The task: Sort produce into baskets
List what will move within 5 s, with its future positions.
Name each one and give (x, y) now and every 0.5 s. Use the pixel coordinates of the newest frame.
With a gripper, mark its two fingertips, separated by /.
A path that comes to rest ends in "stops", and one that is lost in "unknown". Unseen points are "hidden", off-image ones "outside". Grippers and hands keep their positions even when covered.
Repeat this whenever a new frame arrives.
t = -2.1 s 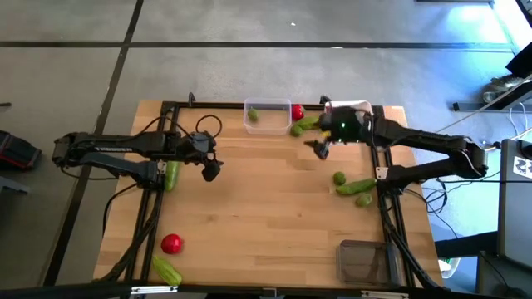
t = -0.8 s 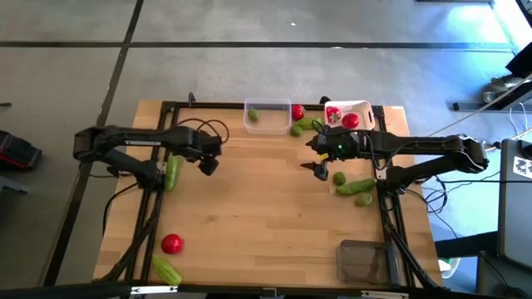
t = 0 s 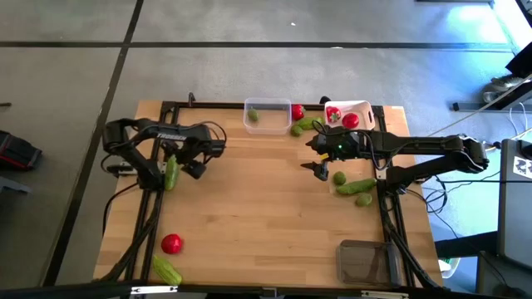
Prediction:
dark green cucumber: (172, 174) (172, 174) (175, 174) (179, 174) (183, 174) (191, 173) (211, 166) (240, 157) (257, 155) (266, 154) (269, 154)
robot's left gripper: (170, 159)/(181, 169) (171, 161)/(182, 170) (172, 165)/(183, 174) (176, 169)/(183, 175) (182, 169)/(188, 175) (193, 165)/(199, 171) (215, 160)/(220, 167) (243, 151)/(246, 160) (259, 144)/(261, 154) (274, 149)/(274, 159) (276, 148)/(277, 159)
robot's right gripper: (302, 164)/(306, 145) (302, 164)/(306, 145) (302, 167)/(306, 148) (301, 166)/(306, 148) (302, 166)/(306, 148) (302, 166)/(306, 148) (302, 166)/(306, 148) (302, 166)/(306, 148) (294, 165)/(298, 146) (277, 169)/(277, 151) (271, 165)/(271, 156)

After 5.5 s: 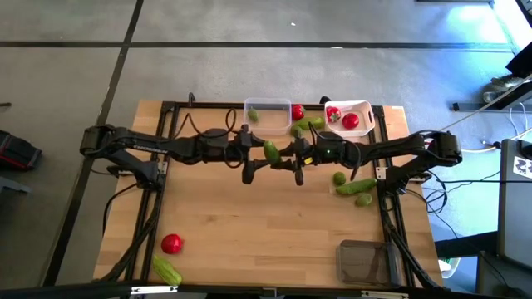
dark green cucumber: (272, 154) (276, 140) (281, 126) (285, 112) (310, 106) (336, 100) (339, 101) (312, 115) (289, 137) (275, 151) (265, 152)
robot's left gripper: (272, 145)/(274, 160) (252, 152)/(254, 167) (246, 154)/(247, 170) (236, 153)/(237, 168) (235, 152)/(236, 167) (235, 151)/(236, 167) (235, 151)/(236, 167) (236, 150)/(237, 165) (245, 145)/(246, 161) (251, 144)/(253, 160) (252, 146)/(252, 162)
robot's right gripper: (272, 161)/(272, 155) (276, 150)/(276, 145) (282, 127)/(283, 122) (289, 118)/(291, 112) (324, 112)/(327, 107) (343, 110)/(346, 105) (346, 112)/(350, 108) (318, 125)/(320, 121) (293, 145)/(293, 139) (275, 161)/(275, 155) (268, 158)/(268, 151)

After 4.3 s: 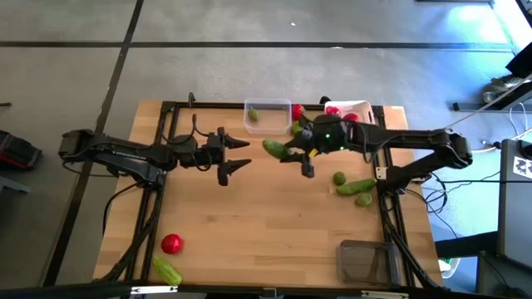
dark green cucumber: (278, 150) (269, 152) (260, 153) (258, 154) (262, 155) (265, 156) (266, 157) (288, 165) (321, 200) (344, 236) (364, 253)
robot's left gripper: (250, 145)/(251, 160) (252, 146)/(253, 162) (256, 146)/(257, 162) (257, 150)/(258, 159) (257, 151)/(258, 160) (266, 152)/(267, 162) (266, 149)/(267, 163) (257, 154)/(257, 172) (254, 159)/(254, 176) stops
robot's right gripper: (282, 156)/(282, 149) (272, 160)/(271, 153) (259, 158)/(259, 152) (256, 159)/(256, 152) (274, 159)/(273, 140) (259, 164)/(258, 145) (257, 155)/(256, 152) (278, 165)/(277, 160) (310, 204)/(309, 200) (333, 241)/(333, 236) (350, 253)/(350, 248)

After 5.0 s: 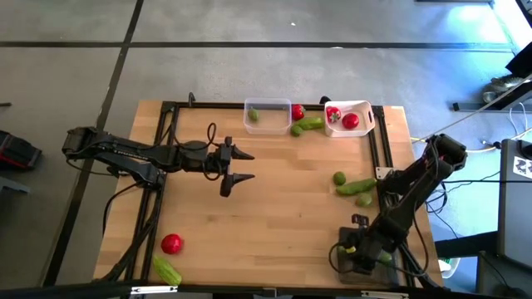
robot's right gripper: (350, 253)/(350, 248) (349, 249)/(349, 245) (349, 244)/(350, 238) (352, 253)/(354, 241) (346, 221)/(348, 208) (355, 192)/(356, 181) (354, 190)/(354, 179) (352, 192)/(353, 179) (353, 191)/(354, 178) (352, 188)/(352, 181) (341, 189)/(342, 182)

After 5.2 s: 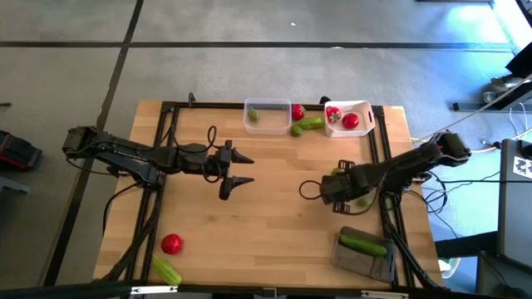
green cucumber: hidden (346, 208) hidden hidden hidden (360, 257) stops
robot's left gripper: (254, 163)/(254, 180) (254, 163)/(254, 180) (254, 163)/(254, 180) (254, 163)/(254, 180) (254, 162)/(254, 179) (254, 162)/(254, 179) (253, 166)/(253, 182) (241, 193)/(239, 209) (232, 206)/(229, 223) (239, 204)/(236, 221) (226, 219)/(225, 234)
robot's right gripper: (336, 192)/(337, 185) (334, 204)/(335, 196) (343, 232)/(344, 224) (354, 247)/(356, 239) (359, 252)/(362, 243) (360, 256)/(365, 241) (339, 230)/(344, 215) (324, 204)/(329, 190) (322, 198)/(327, 184) stops

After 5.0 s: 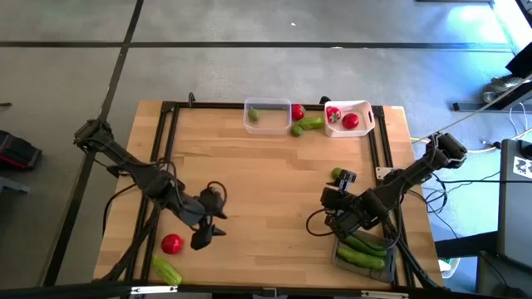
red tomato: (171, 243) (171, 243) (171, 243) (171, 243) hidden hidden hidden (196, 232) (218, 204) (241, 187) (253, 173)
robot's left gripper: (226, 219)/(225, 234) (213, 220)/(214, 234) (202, 223)/(204, 245) (189, 226)/(196, 245) (168, 237)/(177, 256) (165, 238)/(172, 259) (168, 239)/(172, 253) (188, 229)/(192, 243) (217, 198)/(219, 212) (242, 184)/(242, 198) (256, 169)/(257, 183)
robot's right gripper: (322, 198)/(327, 184) (322, 199)/(327, 184) (322, 198)/(327, 184) (322, 198)/(327, 184) (323, 199)/(327, 184) (321, 199)/(326, 185) (321, 201)/(326, 187) (316, 202)/(321, 187) (301, 195)/(306, 174) (284, 180)/(287, 160) (263, 184)/(262, 163)

